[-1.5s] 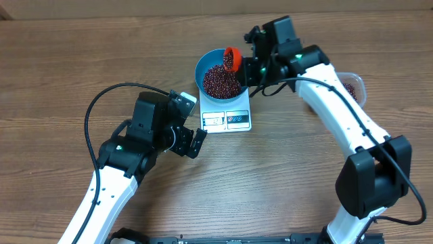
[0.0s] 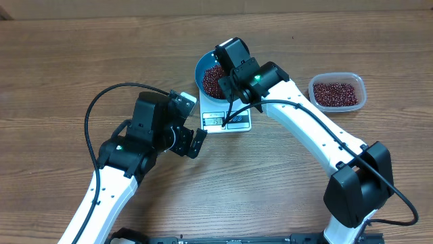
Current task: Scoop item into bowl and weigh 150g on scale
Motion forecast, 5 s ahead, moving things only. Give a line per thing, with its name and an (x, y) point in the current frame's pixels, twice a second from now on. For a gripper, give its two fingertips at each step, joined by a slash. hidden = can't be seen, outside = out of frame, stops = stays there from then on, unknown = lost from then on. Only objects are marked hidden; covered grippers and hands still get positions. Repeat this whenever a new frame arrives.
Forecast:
orange measuring scoop: hidden hidden hidden (234, 62) (230, 66) (227, 71) (229, 69) (231, 68) (231, 56) (237, 58) (239, 62)
robot's right gripper: (236, 79)/(236, 79) (236, 79)/(236, 79) (240, 75)/(240, 75) (240, 78)/(240, 78) (241, 82)/(241, 82) (233, 88)/(233, 88) (233, 86)/(233, 86) (238, 79)/(238, 79) (241, 70)/(241, 70) (246, 73)/(246, 73) (244, 76)/(244, 76)

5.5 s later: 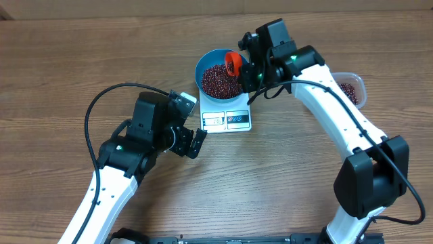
orange measuring scoop: (236, 65) (237, 64) (238, 62) (238, 62) (238, 62) (238, 62) (238, 63) (243, 61) (242, 62) (242, 65) (276, 61)
robot's right gripper: (241, 80)/(241, 80) (243, 80)/(243, 80) (244, 79)/(244, 79) (243, 80)/(243, 80) (243, 78)/(243, 78) (245, 78)/(245, 78) (246, 77)/(246, 77) (249, 76)/(249, 76) (249, 76)/(249, 76) (250, 79)/(250, 79) (271, 71)/(271, 71)

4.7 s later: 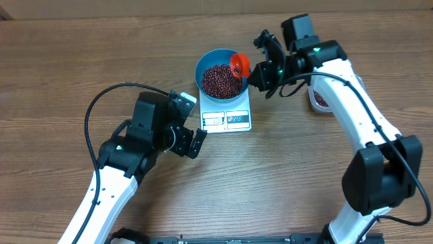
orange measuring scoop: (242, 67) (298, 57) (348, 53) (369, 73) hidden hidden hidden (334, 78) (334, 88) (329, 101) (329, 100)
robot's right gripper: (251, 80)/(251, 80) (294, 64)/(294, 64) (357, 74)/(357, 74) (362, 90)/(362, 90) (350, 98)/(350, 98) (353, 97)/(353, 97) (343, 92)/(343, 92) (328, 81)/(328, 81) (332, 90)/(333, 92) (329, 85)/(335, 98) (324, 85)/(339, 103)

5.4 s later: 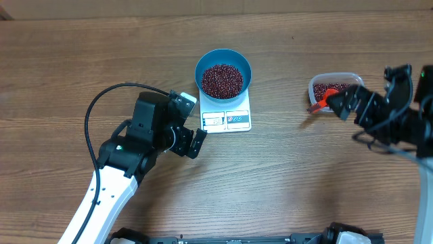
robot's left gripper: (174, 118)/(205, 134) (174, 118)/(205, 134) (174, 118)/(205, 134) (174, 118)/(205, 134) (174, 118)/(205, 134) (174, 118)/(205, 134) (174, 118)/(205, 134) (174, 118)/(205, 134) (172, 119)/(202, 134) (145, 98)/(182, 112) (124, 107)/(165, 120)
robot's right gripper: (329, 101)/(357, 118) (330, 114)/(361, 129) (330, 98)/(368, 101) (322, 121)/(360, 119) (307, 137)/(341, 131) (304, 140)/(338, 134) stops

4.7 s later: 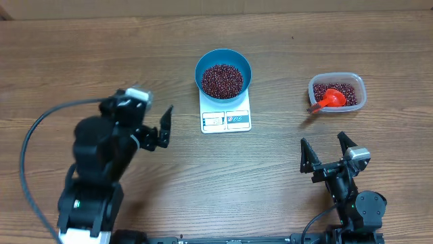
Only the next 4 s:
robot's left gripper: (130, 95)/(169, 108) (127, 119)/(167, 131) (129, 135)/(167, 145) (131, 140)/(168, 148) stops

